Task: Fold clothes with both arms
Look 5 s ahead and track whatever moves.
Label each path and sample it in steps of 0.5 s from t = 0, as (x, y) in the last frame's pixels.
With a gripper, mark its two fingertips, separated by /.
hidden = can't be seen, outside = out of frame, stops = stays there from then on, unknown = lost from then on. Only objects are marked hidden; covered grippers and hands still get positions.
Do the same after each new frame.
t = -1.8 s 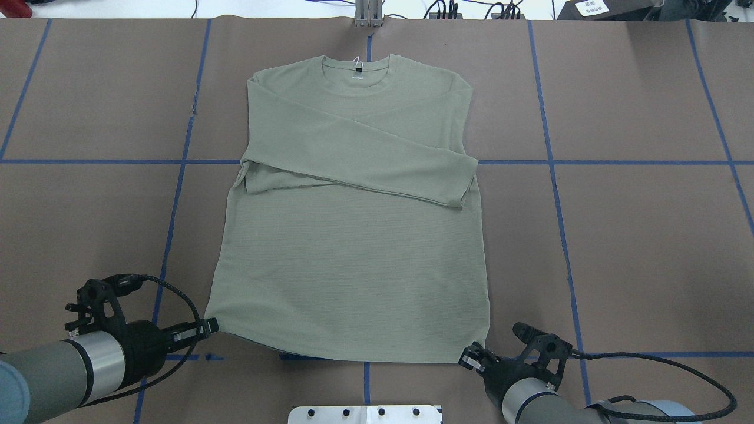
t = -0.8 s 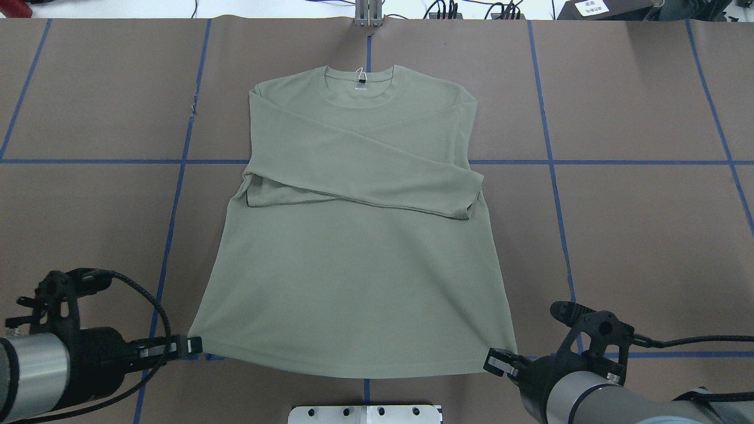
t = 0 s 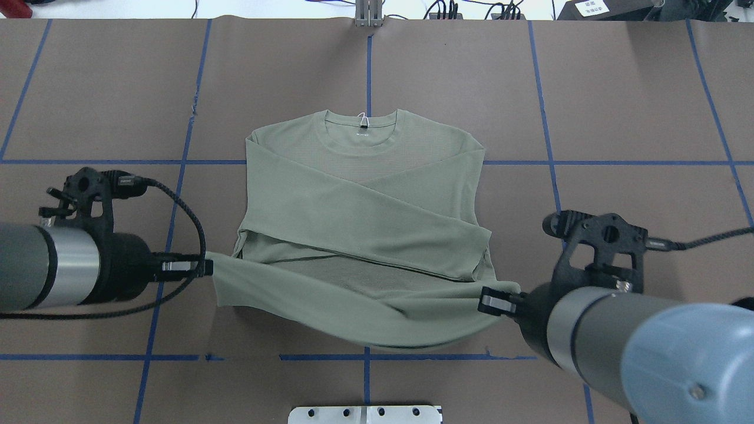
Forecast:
green long-sleeve shirt: (366, 232) (357, 208) (359, 198) (360, 193) stops
robot's left gripper: (209, 274)/(210, 274) (214, 162)/(215, 162) (236, 120)/(238, 120) (243, 116)/(244, 116) (244, 114)/(245, 114) (240, 115)/(251, 117) (218, 142)/(259, 152) (211, 211)/(246, 214) (220, 236)/(242, 236) (226, 242)/(244, 242) (235, 242)/(236, 242)
robot's right gripper: (508, 307)/(511, 307) (474, 217)/(475, 218) (466, 156)/(467, 156) (462, 118)/(464, 118) (474, 109)/(475, 109) (462, 111)/(482, 117) (463, 115)/(506, 125) stops

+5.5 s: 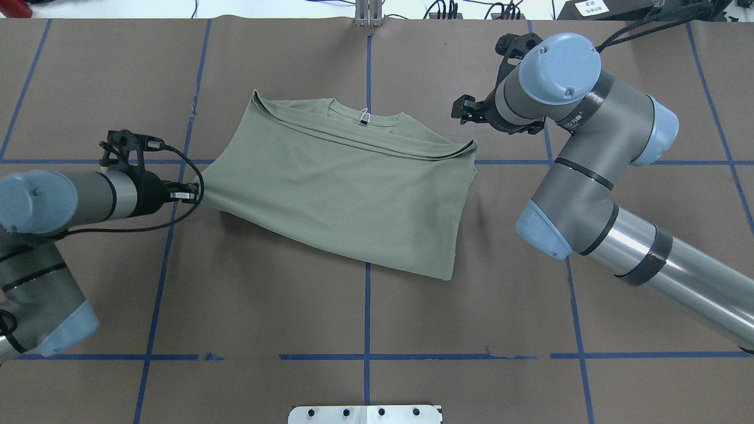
green long-sleeve shirt: (346, 180) (314, 157) (293, 141) stops
robot's left gripper: (200, 192)/(200, 192) (182, 92)/(182, 92) (184, 40)/(185, 40) (161, 53)/(195, 66) (179, 91)/(215, 98) (192, 109)/(228, 114) stops
robot's right gripper: (463, 120)/(507, 129) (461, 119)/(505, 129) (447, 130)/(492, 140) (400, 121)/(441, 140) (368, 117)/(402, 135) (365, 125)/(392, 138) (369, 132)/(392, 142) (369, 136)/(391, 145) (369, 138)/(387, 145) (369, 139)/(386, 146) (374, 141)/(382, 144)

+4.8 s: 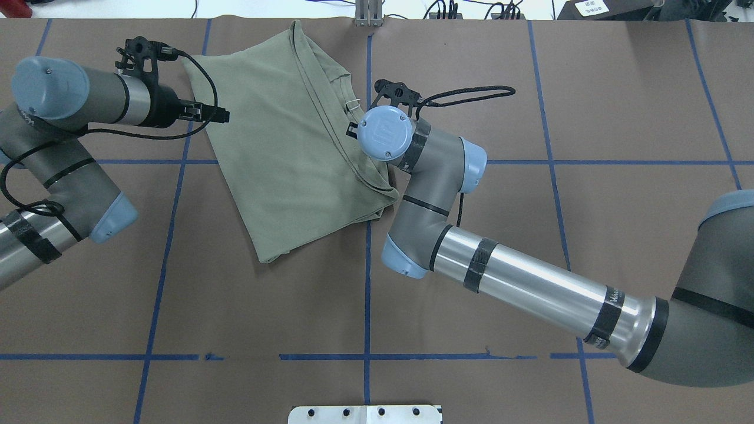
green long-sleeve shirt: (291, 141) (304, 152) (317, 163) (357, 193) (362, 195) stops
robot's left gripper: (192, 112)/(228, 117) (192, 112)/(228, 118) (193, 113)/(228, 119) (194, 115)/(230, 121) (196, 116)/(232, 122) (196, 116)/(232, 122) (200, 120)/(235, 126) (201, 122)/(237, 129) stops
robot's right gripper: (371, 140)/(385, 145) (377, 143)/(378, 143) (394, 169)/(395, 169) (441, 229)/(441, 229) (438, 234)/(461, 237) (401, 233)/(447, 232) (396, 235)/(439, 232) (401, 236)/(443, 231) (416, 234)/(458, 227) (458, 238)/(501, 229) (471, 235)/(516, 225)

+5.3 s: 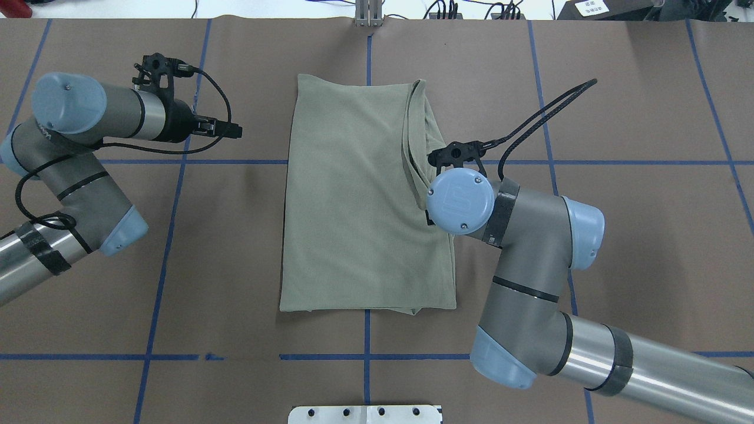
robot's left gripper: (205, 126)/(240, 133) (204, 127)/(239, 133) (204, 128)/(238, 134) (203, 128)/(238, 135) (203, 128)/(238, 134) (204, 128)/(239, 135) (207, 132)/(242, 139) (210, 132)/(245, 139) (242, 150)/(277, 155) (258, 217)/(294, 215) (261, 274)/(291, 262)
robot's right gripper: (447, 217)/(492, 208) (406, 184)/(446, 179) (409, 178)/(437, 174) (415, 177)/(429, 175) (415, 179)/(429, 177) (425, 178)/(426, 178) (456, 187)/(458, 187) (444, 190)/(466, 187) (436, 193)/(482, 196) (448, 226)/(489, 240) (451, 237)/(489, 257)

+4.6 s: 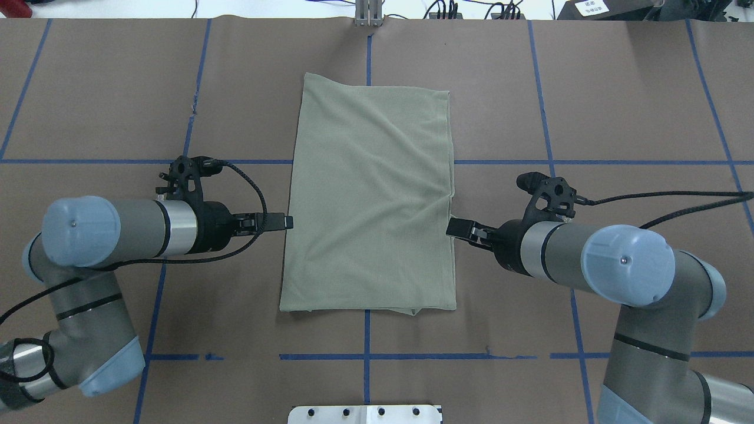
robot's left gripper: (258, 226)/(292, 222) (264, 279)/(292, 267) (273, 303)/(298, 291) (278, 312)/(303, 301) (283, 312)/(305, 303) (286, 310)/(302, 303) (294, 307)/(295, 306) stops
robot's right gripper: (449, 229)/(489, 244) (452, 237)/(489, 257) (454, 235)/(491, 255) (454, 235)/(491, 255) (454, 236)/(491, 255) (453, 237)/(490, 256) (448, 240)/(485, 261) (416, 260)/(453, 287) (410, 269)/(443, 294) stops

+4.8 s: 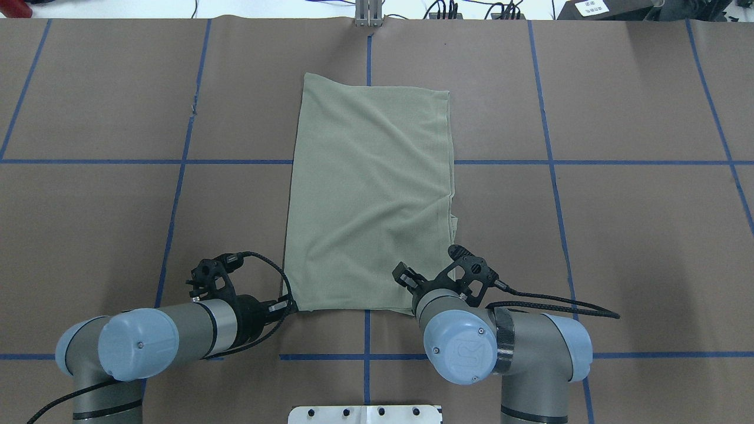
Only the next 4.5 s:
green long-sleeve shirt: (371, 198) (371, 198) (371, 198) (371, 198) (372, 197) (374, 224) (377, 255) (375, 247) (376, 242) (373, 237)
robot's left gripper: (295, 306)/(296, 306) (295, 306)/(296, 306) (295, 306)/(296, 305) (295, 306)/(297, 305) (296, 303)/(298, 303) (280, 321)/(282, 320) (285, 309)/(287, 309) (299, 233)/(300, 232) (300, 189)/(302, 189) (298, 172)/(299, 171)
robot's right gripper: (408, 272)/(441, 298) (409, 274)/(438, 297) (410, 276)/(433, 294) (414, 281)/(419, 285) (416, 276)/(418, 278) (445, 303)/(447, 305) (445, 297)/(448, 299) (425, 240)/(428, 242) (430, 214)/(432, 215) (418, 201)/(420, 202)

